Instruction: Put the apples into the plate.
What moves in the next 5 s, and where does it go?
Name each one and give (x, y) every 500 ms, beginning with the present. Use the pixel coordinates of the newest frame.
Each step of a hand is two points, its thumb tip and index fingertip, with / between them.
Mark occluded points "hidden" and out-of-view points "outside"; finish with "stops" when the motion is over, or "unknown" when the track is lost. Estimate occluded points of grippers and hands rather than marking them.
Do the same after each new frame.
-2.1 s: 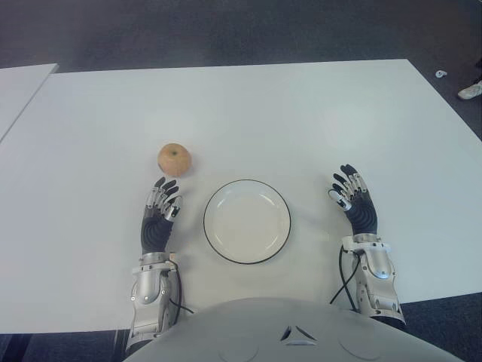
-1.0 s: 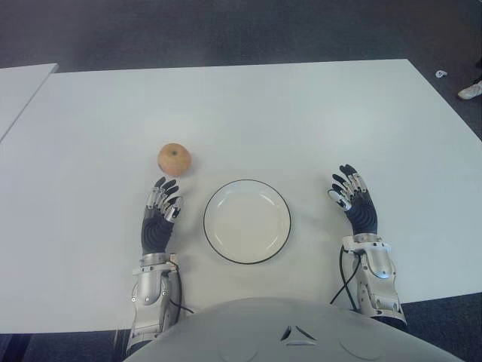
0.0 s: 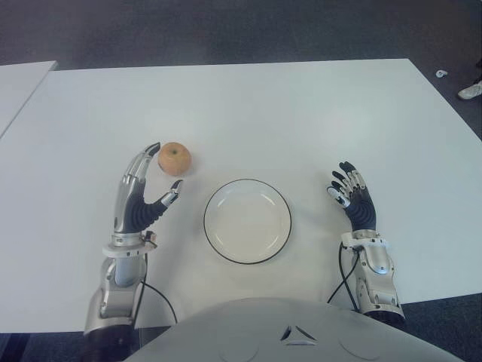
left robot hand: (182, 180)/(160, 145) (190, 174)/(174, 126) (191, 171)/(181, 127) (193, 170)/(186, 128) (194, 171)/(186, 134) (193, 172)/(184, 139) (195, 171)/(185, 142) (197, 171)/(186, 141) stops

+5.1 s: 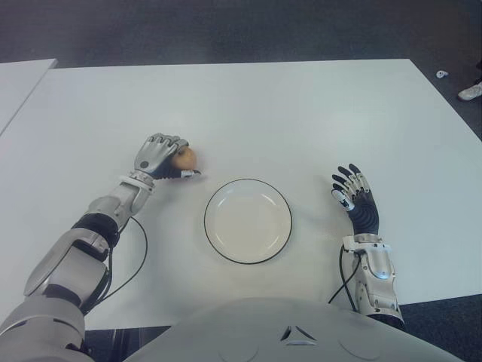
red-yellow apple: (182, 159) (182, 143) (192, 137) (207, 147) (227, 167) (247, 189) (256, 199) (259, 204) (258, 205) stops
left robot hand: (200, 173)/(188, 144) (201, 161)/(190, 125) (211, 159)/(201, 117) (225, 171)/(218, 126) (244, 193)/(239, 147) (263, 216)/(260, 170) (271, 225)/(267, 180) (274, 229)/(270, 185) (272, 229)/(269, 186) stops

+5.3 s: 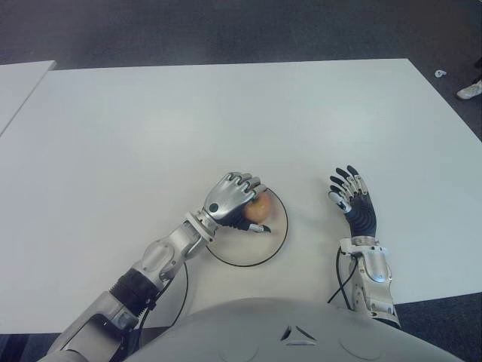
red-yellow apple: (255, 207) (248, 214) (249, 211) (258, 216) (255, 218) stops
white plate with dark rim: (244, 224) (240, 235) stops
left robot hand: (270, 232)/(266, 189) (263, 238)/(261, 194) (260, 227)/(257, 179) (250, 206)/(246, 159) (250, 209)/(250, 160) (248, 209)/(250, 158) (245, 205)/(249, 147) (240, 198)/(243, 137) (220, 194)/(212, 146) (199, 190)/(180, 155) (186, 187)/(162, 162)

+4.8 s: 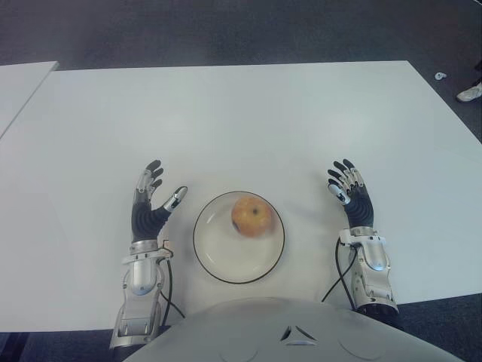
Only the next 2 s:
left robot hand: (186, 188)/(160, 161) (186, 184)/(168, 166) (187, 182)/(175, 170) (188, 185)/(176, 173) (189, 187)/(177, 176)

